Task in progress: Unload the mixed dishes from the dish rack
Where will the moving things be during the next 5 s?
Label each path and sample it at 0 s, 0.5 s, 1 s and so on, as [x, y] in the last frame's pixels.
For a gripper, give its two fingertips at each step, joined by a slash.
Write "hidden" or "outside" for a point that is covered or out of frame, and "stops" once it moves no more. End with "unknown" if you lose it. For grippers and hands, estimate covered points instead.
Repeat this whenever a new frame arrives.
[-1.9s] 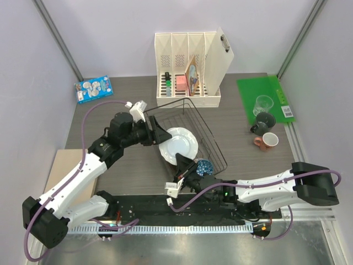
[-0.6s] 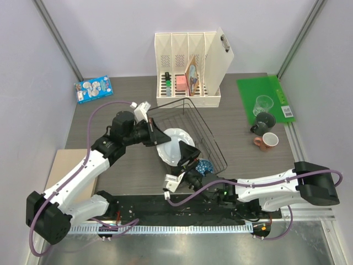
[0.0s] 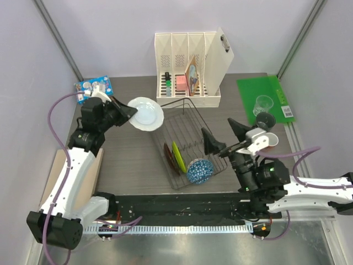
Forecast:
white plate: [145, 114] [117, 108] [120, 110] [122, 113] stops
lime green plate: [179, 157] [179, 157] [179, 157] [179, 157] [179, 157] [179, 157] [179, 157] [179, 157] [180, 149] [184, 134] [185, 136]
robot's left gripper: [135, 110]/[135, 109] [106, 109]/[107, 108] [114, 113]/[114, 113] [112, 114]/[115, 111] [110, 127]/[117, 117] [113, 122]/[124, 107] [124, 137]/[135, 124] [124, 143]/[136, 130] [125, 144]/[137, 131] [125, 144]/[137, 132] [129, 132]/[141, 122]
robot's right gripper: [201, 128]/[226, 118] [196, 135]/[218, 127] [192, 139]/[212, 130] [189, 136]/[210, 128] [187, 136]/[207, 128] [185, 140]/[201, 133] [176, 152]/[187, 145] [172, 160]/[180, 155] [178, 156]/[180, 154] [184, 141]/[186, 139] [187, 139]/[189, 137]

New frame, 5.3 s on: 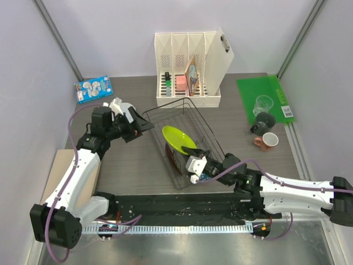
lime green plate: [179, 140] [173, 161] [174, 157] [170, 152] [169, 149] [162, 133] [144, 118] [131, 109] [126, 108] [125, 112] [124, 114]
robot's left gripper: [142, 133]/[153, 125] [149, 132]/[159, 126] [151, 137]/[160, 132] [159, 147]/[166, 144] [164, 146]/[165, 146] [155, 127]/[156, 127] [114, 113]/[115, 112] [120, 108]/[121, 107] [120, 111]/[120, 110] [117, 118]/[121, 110] [107, 122]/[113, 110]
robot's right gripper: [180, 150]/[181, 147] [175, 169]/[175, 167] [176, 165]/[176, 163] [172, 159]/[172, 158] [171, 158]/[171, 155] [174, 151]/[188, 135] [192, 135]/[215, 124] [192, 137]/[212, 129] [186, 139]/[205, 131] stops

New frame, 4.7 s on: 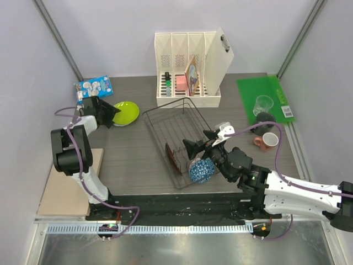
red floral plate: [173, 158] [173, 158] [173, 158] [173, 158] [173, 158] [175, 155] [179, 146] [185, 136] [178, 141] [166, 147] [157, 146]
robot's left gripper: [115, 121]/[119, 111] [106, 127]/[112, 114] [122, 119]/[130, 109] [124, 136]/[133, 128] [126, 140]/[134, 131] [126, 140]/[135, 131] [131, 142]/[139, 135] [129, 131]/[137, 123] [138, 130]/[147, 123] [144, 136]/[156, 129] [147, 142]/[159, 136]
robot's right gripper: [184, 139]/[204, 130] [184, 141]/[203, 132] [166, 153]/[182, 139] [167, 164]/[180, 151] [169, 165]/[174, 161] [174, 162]/[177, 160] [177, 154]/[179, 151] [189, 144]/[190, 141] [180, 151]/[180, 149] [172, 156]/[172, 154] [162, 153]/[161, 151]

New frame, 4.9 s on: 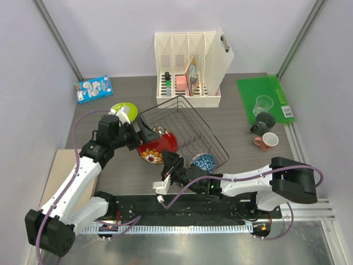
red floral plate: [157, 146] [158, 146] [159, 144] [159, 135] [137, 108] [123, 105] [125, 111] [120, 112] [120, 110] [117, 111] [118, 113]
robot's left gripper: [147, 142]/[159, 136] [151, 142]/[154, 140] [153, 137]/[154, 137] [152, 132]/[153, 132] [127, 105]/[128, 104] [113, 104]/[113, 103] [117, 112]/[118, 111] [111, 114]/[112, 113] [112, 111]/[113, 109] [108, 112]/[109, 111] [109, 115]/[110, 113]
robot's right gripper: [162, 153]/[162, 151] [162, 153]/[162, 151] [163, 152]/[163, 150] [162, 159]/[167, 143] [181, 144]/[202, 129] [185, 154]/[203, 140] [186, 157]/[204, 143] [183, 158]/[201, 143] [179, 159]/[197, 145] stops

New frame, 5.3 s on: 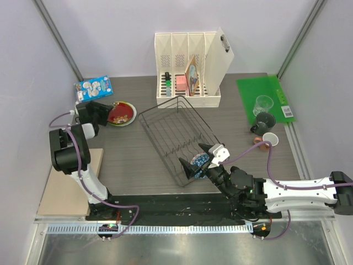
lime green plate: [119, 114] [117, 116] [117, 117] [117, 120] [117, 121] [116, 121] hidden [115, 121] stops
robot's left gripper: [109, 116]/[112, 107] [110, 123]/[115, 112] [114, 126]/[120, 115] [115, 129]/[121, 118] [113, 131]/[120, 120] [111, 132]/[119, 121] [124, 124]/[138, 112] [164, 137]/[184, 142] [187, 147]/[201, 160] [193, 154]/[199, 159] [194, 157]/[195, 157]
robot's right gripper: [180, 158]/[198, 144] [179, 158]/[197, 144] [180, 159]/[198, 145] [180, 159]/[198, 145] [181, 159]/[199, 145] [181, 159]/[199, 146] [184, 152]/[204, 141] [212, 131]/[234, 128] [216, 132]/[237, 129] [219, 134]/[239, 132] [220, 134]/[240, 132]

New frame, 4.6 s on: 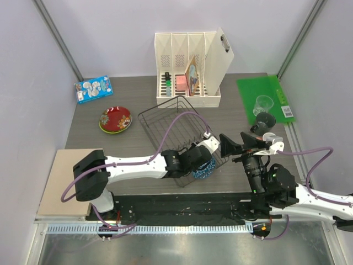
blue patterned bowl: [203, 166] [200, 167] [195, 170] [194, 167] [193, 163] [192, 163] [192, 160] [192, 144] [183, 125] [153, 123] [125, 126]
wire dish rack: [184, 140] [181, 140] [179, 142] [178, 140] [178, 137] stops
robot's left gripper: [194, 155]/[198, 159] [193, 157]/[193, 157] [189, 158]/[189, 158] [189, 156]/[189, 156] [187, 154]/[187, 154] [186, 153]/[186, 153] [184, 151]/[184, 152] [183, 139]/[183, 139] [171, 120]/[171, 121] [138, 117]/[139, 117] [117, 136]/[117, 135]
robot's right gripper: [220, 134]/[240, 132] [220, 134]/[240, 132] [217, 135]/[238, 132] [218, 133]/[239, 134] [221, 130]/[231, 132] [206, 136]/[216, 137] [205, 143]/[206, 143] [204, 144]/[205, 144] [202, 136]/[215, 137] [208, 126]/[222, 126] [207, 126]/[220, 126]

